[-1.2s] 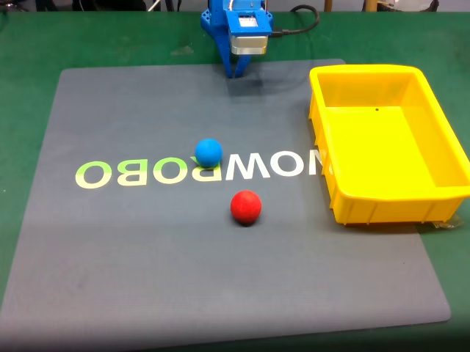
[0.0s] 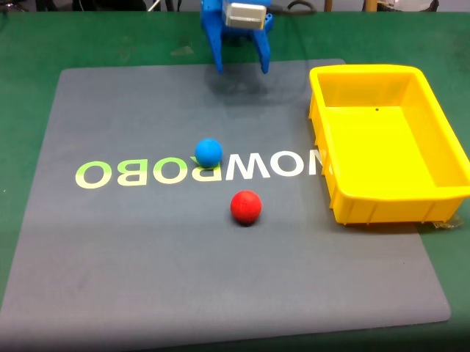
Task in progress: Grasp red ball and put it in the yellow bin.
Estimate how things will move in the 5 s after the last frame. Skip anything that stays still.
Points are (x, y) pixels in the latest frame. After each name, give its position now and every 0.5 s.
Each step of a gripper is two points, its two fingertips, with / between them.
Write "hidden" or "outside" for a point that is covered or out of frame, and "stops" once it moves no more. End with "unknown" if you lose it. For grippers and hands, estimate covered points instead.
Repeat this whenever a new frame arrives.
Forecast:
red ball: (246, 207) (246, 207) (246, 207) (246, 207) (246, 207) (246, 207) (275, 156) (303, 106) (335, 85) (373, 109) (405, 135)
blue gripper: (220, 73)/(265, 73) (216, 113)/(265, 113) (212, 154)/(264, 153) (213, 186)/(264, 184) (222, 204)/(266, 202) (231, 222)/(267, 221) (260, 174)/(295, 172) (289, 126)/(323, 123) (324, 92)/(360, 85) (369, 79)/(413, 63) (401, 66)/(452, 43)

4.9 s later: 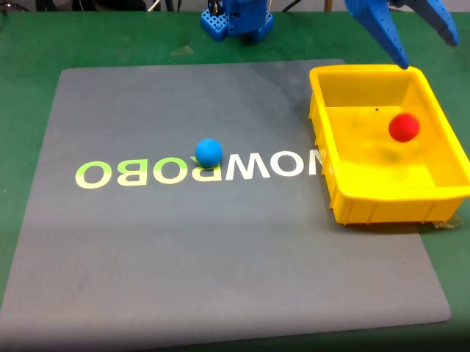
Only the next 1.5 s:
red ball: (404, 128) (406, 150) (404, 147) (403, 145)
blue gripper: (405, 68)/(455, 45) (346, 60)/(391, 44) (259, 68)/(283, 64) (234, 80)/(240, 78)

